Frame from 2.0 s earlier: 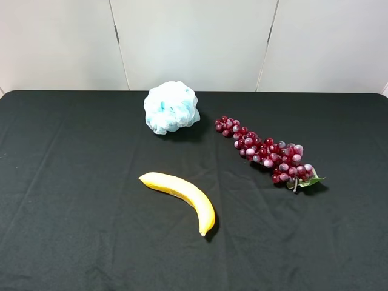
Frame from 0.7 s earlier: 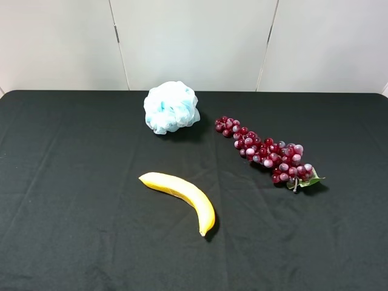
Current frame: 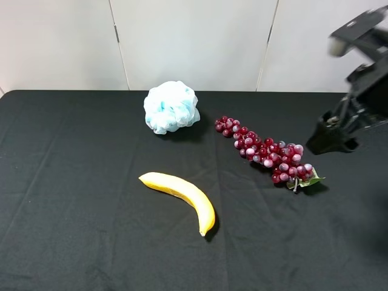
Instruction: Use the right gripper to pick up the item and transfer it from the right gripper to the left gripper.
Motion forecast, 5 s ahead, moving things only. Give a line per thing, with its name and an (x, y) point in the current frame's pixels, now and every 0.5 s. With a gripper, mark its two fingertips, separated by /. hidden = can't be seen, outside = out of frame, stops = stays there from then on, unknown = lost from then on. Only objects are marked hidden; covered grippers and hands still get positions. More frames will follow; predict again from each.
bunch of red grapes: (270, 152) (270, 152) (271, 152) (273, 149) (280, 142) (286, 101) (294, 55) (247, 57) (205, 79) (193, 85) (178, 87)
right gripper: (311, 150)/(350, 149) (288, 162)/(312, 158) (276, 176)/(297, 162) (275, 175)/(291, 161) (284, 154)/(295, 145) (283, 100)/(295, 92) (291, 52)/(304, 44) (247, 55)/(259, 45) (211, 77)/(225, 64) (202, 84)/(215, 71) (188, 88)/(201, 74)
left gripper: outside outside outside outside outside outside outside outside outside (37, 160)/(17, 107) (136, 149)/(99, 97)

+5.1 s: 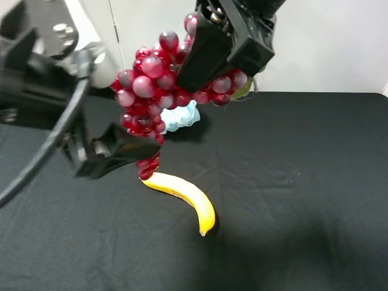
bunch of red grapes: (174, 87) (180, 85) (197, 86) (187, 142) (181, 144) stops
right gripper: (185, 89)/(198, 75) (179, 86)/(198, 72) (184, 89)/(214, 73) (199, 92)/(245, 70) (216, 80)/(260, 58) (259, 20)/(295, 0) (331, 46)/(366, 30) (352, 218)/(383, 208) (375, 260)/(387, 253) outside outside
left gripper: (159, 146)/(119, 95) (180, 140)/(149, 100) (172, 122)/(161, 110) (168, 120)/(162, 110) stops

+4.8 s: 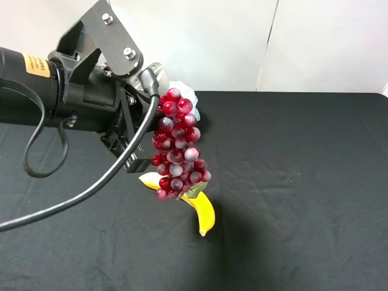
bunch of red grapes: (179, 145) (179, 145) (178, 145) (163, 108) (70, 90) (36, 130) (68, 135) (85, 135) stops
left gripper: (168, 120)/(162, 110) (168, 120)/(162, 110) (168, 120)/(162, 110) (138, 75)/(143, 63) (42, 64)/(51, 52) (13, 111)/(25, 97) (50, 117)/(61, 106) (72, 117)/(82, 108) (48, 112)/(93, 114) (38, 104)/(86, 107) (0, 91)/(46, 92)

